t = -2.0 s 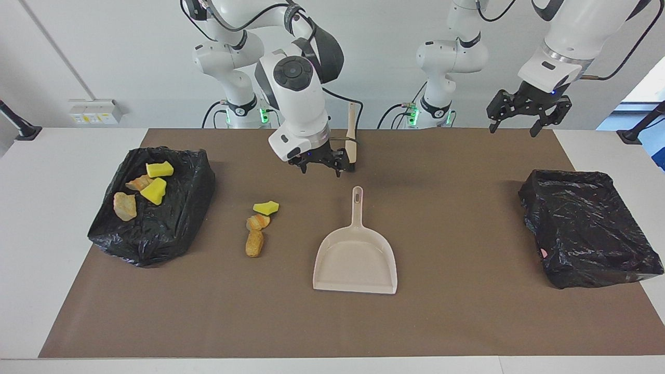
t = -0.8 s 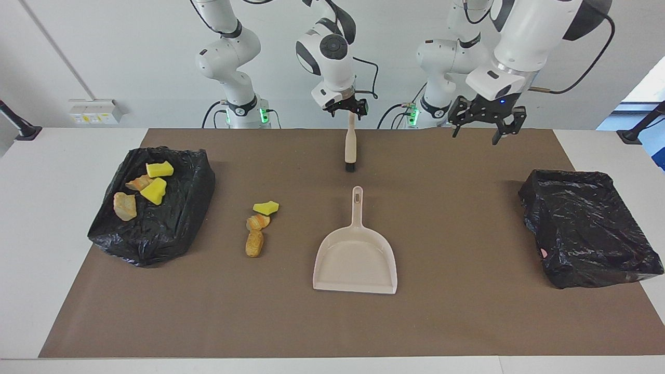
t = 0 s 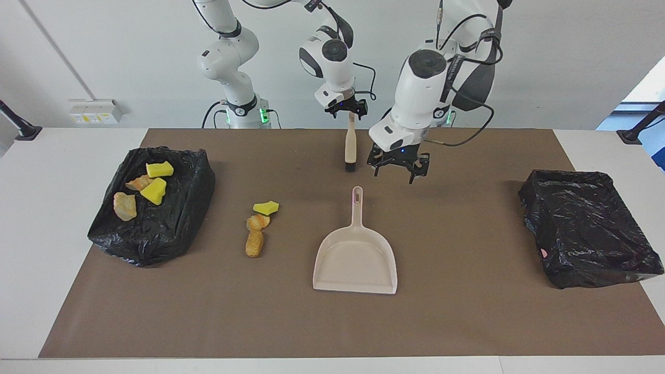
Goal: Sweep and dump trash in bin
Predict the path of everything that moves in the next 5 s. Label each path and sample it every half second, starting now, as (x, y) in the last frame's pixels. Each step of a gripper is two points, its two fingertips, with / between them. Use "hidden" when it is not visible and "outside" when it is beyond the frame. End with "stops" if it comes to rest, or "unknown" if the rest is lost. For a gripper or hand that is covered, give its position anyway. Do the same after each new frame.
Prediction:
beige hand brush: (350, 145) (350, 145) (350, 145) (350, 145) (350, 144) (345, 143) (328, 149) (292, 155) (256, 169) (232, 182) (228, 193)
beige dustpan: (355, 255) (355, 255) (355, 255) (355, 255) (354, 255) (354, 252) (360, 242) (358, 227) (361, 212) (362, 204) (362, 204)
robot's left gripper: (377, 175)/(408, 182) (351, 201)/(381, 206) (347, 209)/(376, 213) (347, 215)/(373, 219) (354, 218)/(363, 220) (359, 215)/(368, 217) (380, 205)/(389, 210) (385, 202)/(390, 210) (391, 194)/(394, 202) (393, 186)/(396, 195) (393, 183)/(397, 195)
robot's right gripper: (337, 117)/(360, 118) (339, 118)/(362, 119) (339, 119)/(362, 120) (340, 120)/(361, 121) (347, 125)/(355, 125) (348, 126)/(355, 126) (332, 126)/(338, 126) (300, 128)/(307, 129) (259, 144)/(267, 146) (229, 156)/(237, 158) (225, 172)/(232, 172)

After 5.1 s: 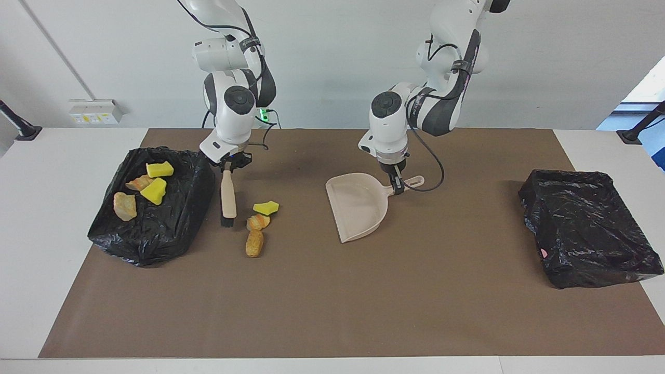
beige hand brush: (228, 194) (248, 196) (284, 188) (301, 185) (301, 186) (271, 200) (251, 210) (244, 232) (276, 221) (302, 199) (321, 186)
beige dustpan: (362, 204) (362, 203) (365, 200) (367, 198) (367, 197) (367, 197) (368, 196) (364, 189) (365, 185) stops
yellow sponge piece: (266, 208) (269, 207) (298, 197) (315, 193) (327, 190) (326, 189) (326, 189) (326, 189) (326, 189) (329, 187) (335, 181)
small striped croissant: (258, 222) (263, 222) (300, 214) (316, 210) (320, 210) (319, 210) (319, 210) (319, 210) (319, 210) (332, 204) (353, 196)
golden brown nugget: (253, 243) (253, 243) (253, 243) (253, 243) (253, 243) (253, 243) (253, 243) (257, 241) (289, 223) (316, 204) (335, 194)
robot's left gripper: (393, 183)/(397, 195) (393, 186)/(397, 195) (396, 185)/(399, 192) (398, 182)/(401, 189) (398, 182)/(401, 189) (398, 182)/(401, 189) (399, 177)/(403, 184) (394, 169)/(398, 176) stops
robot's right gripper: (226, 172)/(234, 173) (253, 170)/(260, 170) (279, 165)/(286, 164) (304, 158)/(311, 156) (310, 155)/(317, 153) (268, 173)/(276, 171) (221, 198)/(230, 197) (230, 209)/(238, 208) (266, 194)/(273, 192) (290, 173)/(297, 170) (314, 162)/(321, 159)

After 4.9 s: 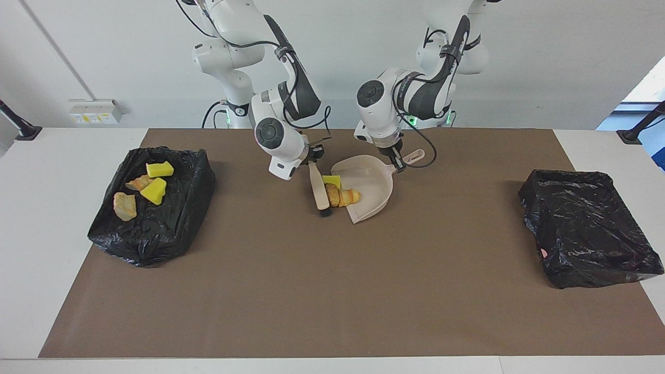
beige hand brush: (318, 187) (340, 181) (339, 182) (325, 174) (327, 159) (330, 156) stops
beige dustpan: (366, 184) (369, 185) (371, 186) (389, 188) (449, 180) (503, 179) (540, 179) (594, 188) (612, 201) (632, 206) (644, 204)
yellow sponge piece: (331, 182) (355, 177) (359, 178) (378, 179) (436, 169) (486, 166) (521, 166) (574, 174) (590, 187) (609, 195) (620, 194)
small striped croissant: (349, 196) (373, 194) (373, 196) (390, 199) (449, 194) (508, 191) (548, 191) (604, 200) (621, 212) (638, 218) (622, 224)
golden brown nugget: (331, 194) (355, 190) (356, 191) (373, 191) (430, 183) (488, 182) (527, 182) (580, 191) (595, 202) (610, 209) (582, 211)
robot's left gripper: (396, 165)/(400, 171) (398, 166)/(402, 173) (402, 173)/(404, 180) (420, 178)/(421, 186) (484, 171)/(486, 179) (541, 167)/(547, 175) (595, 164)/(603, 172) (643, 169)/(652, 178) outside outside outside
robot's right gripper: (309, 163)/(315, 160) (333, 157)/(340, 154) (332, 157)/(339, 155) (320, 150)/(328, 148) (322, 137)/(330, 137) (325, 131)/(332, 131) (328, 135)/(334, 135) (329, 137)/(336, 137) (328, 137)/(334, 137) (323, 139)/(345, 137) (313, 158)/(339, 157)

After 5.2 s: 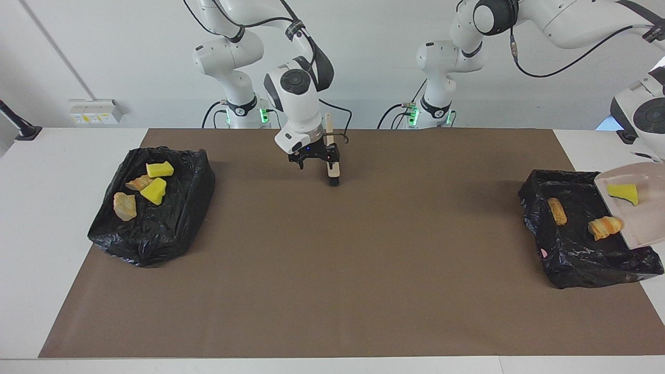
beige dustpan: (646, 202) (652, 197) (655, 198) (587, 217) (519, 232) (443, 243) (396, 247) (371, 251) (343, 247) stops
yellow sponge piece: (622, 192) (618, 193) (610, 209) stops
robot's left gripper: outside outside outside (650, 183)/(658, 193) (553, 199)/(562, 207) (465, 206)/(475, 211) (402, 207)/(412, 210) (357, 219)/(367, 219) (336, 211)/(346, 211) (330, 211)/(343, 211) (325, 204)/(355, 204)
robot's right gripper: (301, 170)/(327, 170) (263, 186)/(292, 189) (236, 178)/(267, 184) (210, 156)/(243, 164) (193, 136)/(228, 144) (158, 123)/(195, 131) (140, 116)/(174, 124) (146, 121)/(181, 125) (141, 128)/(177, 131) stops

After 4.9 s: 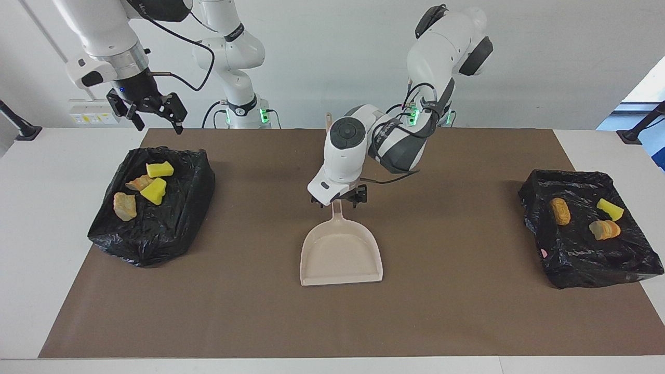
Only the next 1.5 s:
robot's left gripper: (323, 207)/(352, 207) (370, 195)/(401, 194) (408, 187)/(440, 186) (462, 158)/(497, 160)

